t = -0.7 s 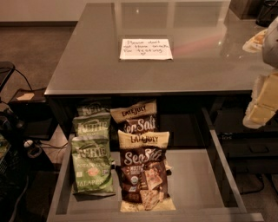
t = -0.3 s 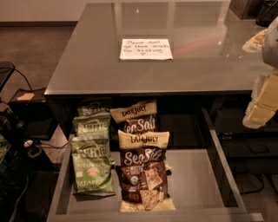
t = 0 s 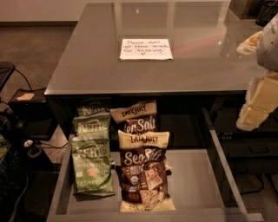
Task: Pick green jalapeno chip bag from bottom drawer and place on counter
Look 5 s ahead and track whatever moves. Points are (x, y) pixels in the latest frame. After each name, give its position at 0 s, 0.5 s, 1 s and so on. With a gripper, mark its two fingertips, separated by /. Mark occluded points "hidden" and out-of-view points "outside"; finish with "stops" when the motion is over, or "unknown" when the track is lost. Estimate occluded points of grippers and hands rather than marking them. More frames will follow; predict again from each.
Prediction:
robot gripper: (242, 127)/(239, 50) (211, 133)/(211, 56) (172, 140)/(177, 64) (137, 147)/(148, 77) (121, 151)/(134, 85) (114, 155)/(127, 92) (109, 155)/(121, 100) (104, 148)/(115, 109) (100, 146)/(111, 115) (98, 148)/(108, 121) (98, 150)/(107, 127)

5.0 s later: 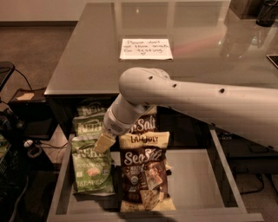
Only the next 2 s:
green jalapeno chip bag: (93, 166) (93, 166) (93, 166) (92, 157) (92, 142)
robot gripper: (98, 150)/(107, 127) (98, 149)/(105, 133) (99, 148)/(103, 140) (96, 141)/(100, 134) (95, 129)/(99, 123)

